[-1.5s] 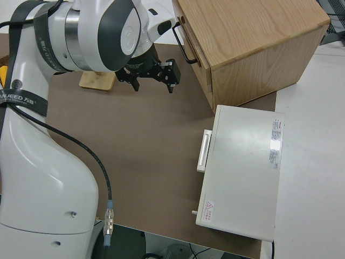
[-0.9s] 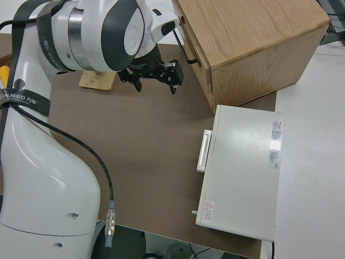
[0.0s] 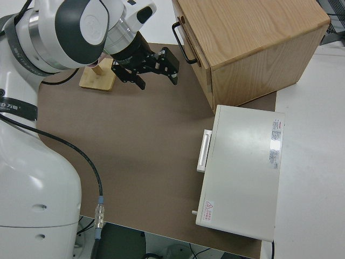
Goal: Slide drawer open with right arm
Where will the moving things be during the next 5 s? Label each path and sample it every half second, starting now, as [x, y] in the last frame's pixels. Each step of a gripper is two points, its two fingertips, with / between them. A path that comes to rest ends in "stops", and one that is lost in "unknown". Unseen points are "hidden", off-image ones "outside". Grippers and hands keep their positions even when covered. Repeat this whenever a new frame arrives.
wooden drawer with black handle: [227, 35] [227, 35] [227, 35] [227, 35] [227, 35] [227, 35] [227, 35] [225, 35] [224, 36] [207, 43] [191, 49]
black two-finger gripper: [143, 89]/[176, 84] [153, 70]/[174, 53] [163, 53]/[172, 26] [170, 54]/[174, 28] [176, 54]/[176, 31] [179, 52]/[179, 37] [183, 51]/[183, 42] [181, 50]/[181, 44] [180, 50]/[179, 45] [162, 57]/[161, 52] [144, 64]/[143, 59]

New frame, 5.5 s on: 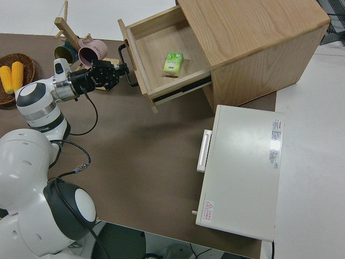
wooden drawer with black handle: [176, 56] [167, 59] [158, 63] stops
small green carton: [173, 64] [164, 68] [155, 72] stops
black two-finger gripper: [128, 71]/[126, 66] [119, 75]/[117, 71] [110, 79]/[108, 75] [108, 82]/[104, 72] [107, 84]/[99, 70] [100, 86]/[94, 70] [83, 88]/[85, 75] [91, 87]/[103, 80] [108, 85]/[130, 84] [126, 84]/[157, 89] [140, 93]/[171, 99]

